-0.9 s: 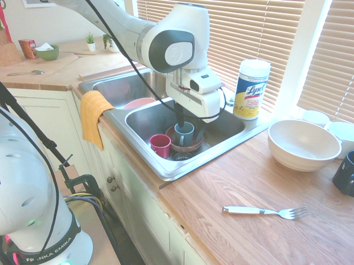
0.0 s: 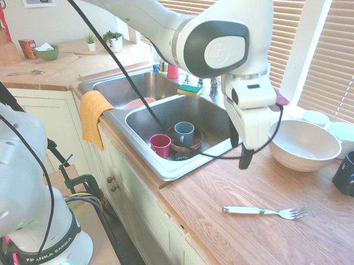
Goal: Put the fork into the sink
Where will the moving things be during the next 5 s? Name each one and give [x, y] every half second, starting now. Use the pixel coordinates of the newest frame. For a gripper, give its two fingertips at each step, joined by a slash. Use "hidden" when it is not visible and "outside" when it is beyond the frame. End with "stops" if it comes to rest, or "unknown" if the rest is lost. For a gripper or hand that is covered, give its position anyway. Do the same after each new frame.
white-handled fork: [265, 211] [265, 211] [265, 211] [265, 211] [265, 213] [276, 202] [239, 162] [199, 120] [192, 128] [191, 146] [192, 148]
gripper: [244, 164]/[235, 144] [239, 205]/[234, 179] [239, 218]/[234, 191] [243, 217]/[236, 194] [244, 214]/[241, 204] [254, 203]/[253, 201] [227, 115]/[227, 115] [189, 120]/[188, 120] [183, 132]/[183, 132] [182, 148]/[182, 148] [181, 158]/[181, 158]

